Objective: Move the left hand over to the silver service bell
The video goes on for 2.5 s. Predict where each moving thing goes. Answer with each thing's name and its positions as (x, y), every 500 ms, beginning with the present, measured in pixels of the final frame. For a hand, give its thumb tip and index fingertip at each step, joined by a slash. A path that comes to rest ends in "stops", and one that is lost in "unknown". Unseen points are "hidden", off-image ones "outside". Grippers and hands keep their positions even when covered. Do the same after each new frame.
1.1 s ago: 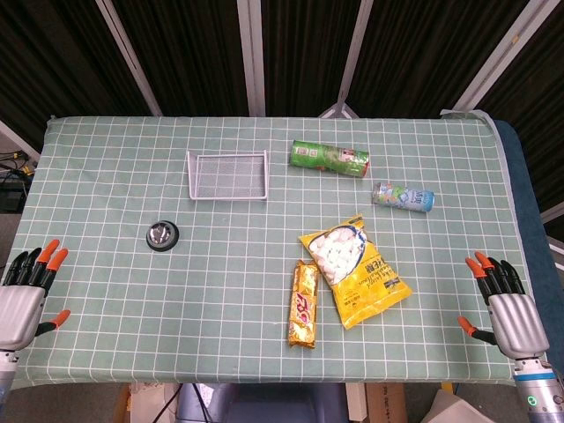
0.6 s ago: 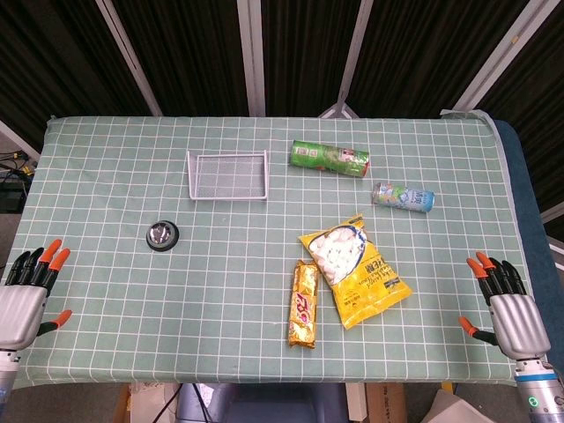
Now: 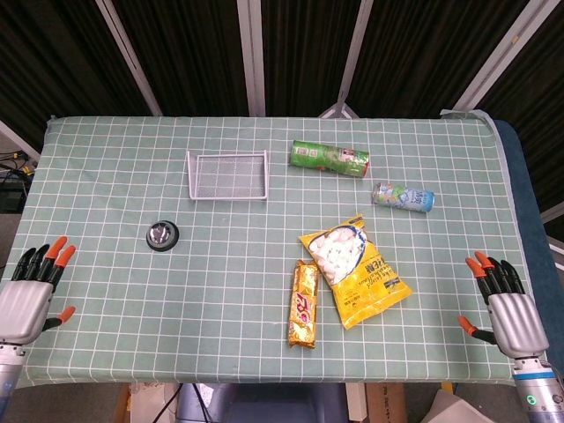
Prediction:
left robot hand: (73, 308)/(73, 248) (93, 278)/(104, 234) (133, 259)/(147, 219) (146, 260)/(160, 223) (147, 263)/(162, 225) (151, 249)/(161, 199)

